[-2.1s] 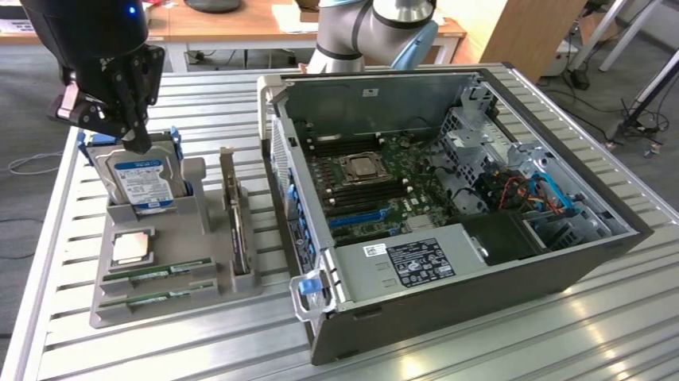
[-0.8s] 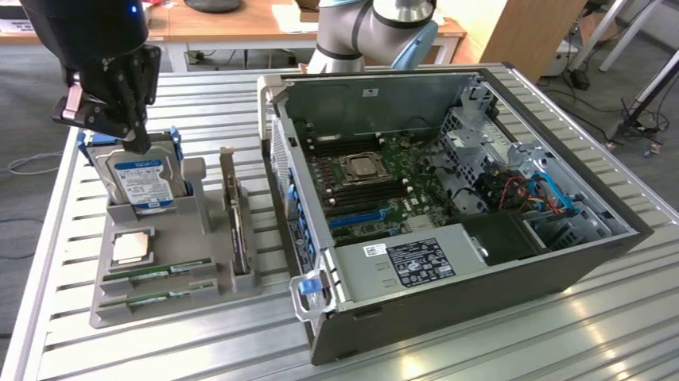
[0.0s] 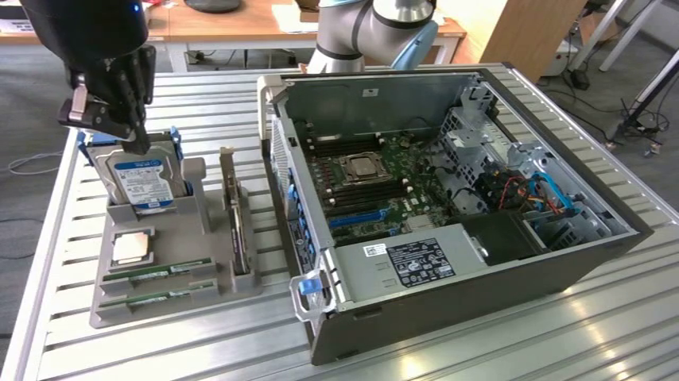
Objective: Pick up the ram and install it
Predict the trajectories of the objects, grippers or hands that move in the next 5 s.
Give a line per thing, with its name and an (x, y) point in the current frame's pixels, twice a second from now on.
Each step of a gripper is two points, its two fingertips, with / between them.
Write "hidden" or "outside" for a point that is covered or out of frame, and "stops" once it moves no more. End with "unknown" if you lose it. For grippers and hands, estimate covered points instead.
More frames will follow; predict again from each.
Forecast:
black robot gripper: (136, 153)/(139, 149) (135, 153)/(138, 149) (135, 154)/(138, 149) (134, 154)/(137, 150) (134, 154)/(137, 150) (134, 154)/(136, 150) (134, 154)/(136, 150) (133, 158)/(135, 153) (132, 161)/(134, 157) (132, 165)/(134, 161) (131, 169)/(133, 165)

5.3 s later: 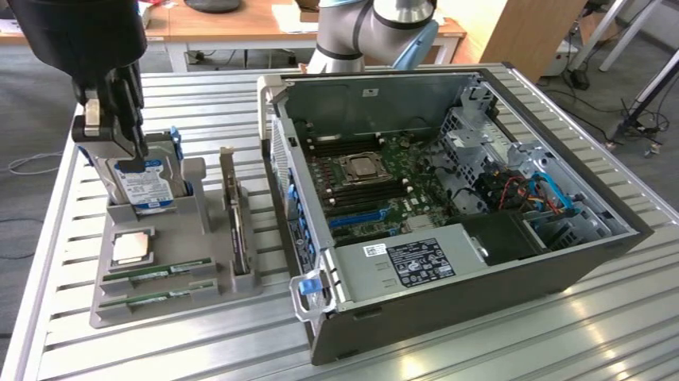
black robot gripper: (131, 171)/(133, 167) (130, 184)/(132, 179) (130, 191)/(132, 186) (132, 194)/(134, 189) (133, 195)/(134, 191) (134, 198)/(136, 193) (136, 202)/(138, 198) (139, 207)/(140, 203) (141, 212)/(142, 208) (142, 215)/(143, 211) (143, 217)/(145, 213)

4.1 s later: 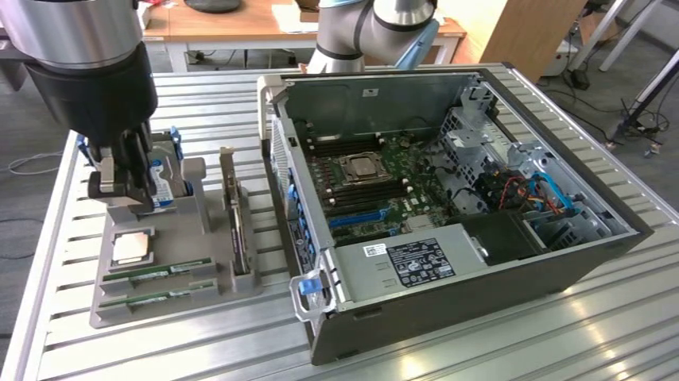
black robot gripper: (141, 213)/(142, 208) (142, 215)/(143, 211) (144, 218)/(145, 214) (145, 221)/(146, 216) (146, 223)/(147, 218) (146, 224)/(147, 220) (146, 226)/(147, 222) (147, 228)/(148, 224) (148, 231)/(149, 226) stops

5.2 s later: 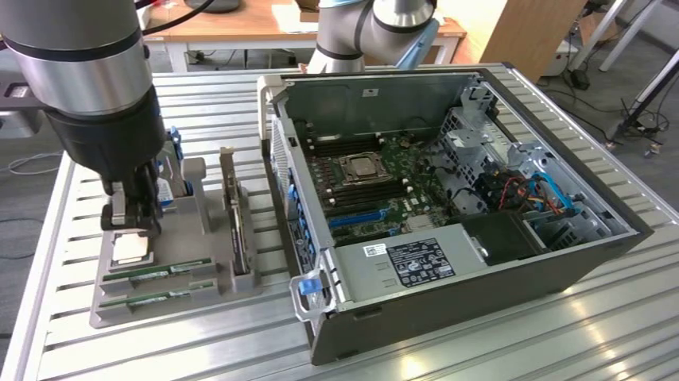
black robot gripper: (149, 235)/(150, 231) (149, 239)/(150, 235) (149, 242)/(150, 237) (150, 244)/(151, 239) (152, 247)/(153, 242) (152, 249)/(153, 244) (153, 251)/(154, 247) (154, 254)/(155, 250) (155, 257)/(155, 253) (156, 260)/(156, 256) (156, 262)/(156, 258)

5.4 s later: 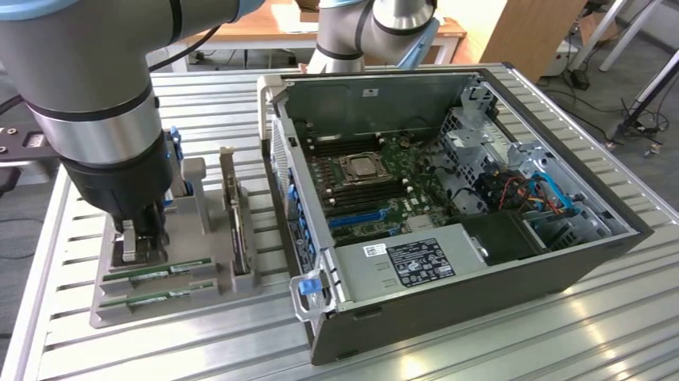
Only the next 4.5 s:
black robot gripper: (157, 264)/(157, 259) (157, 266)/(157, 262) (158, 269)/(158, 265) (159, 272)/(159, 268) (160, 275)/(160, 271) (160, 277)/(160, 273) stops

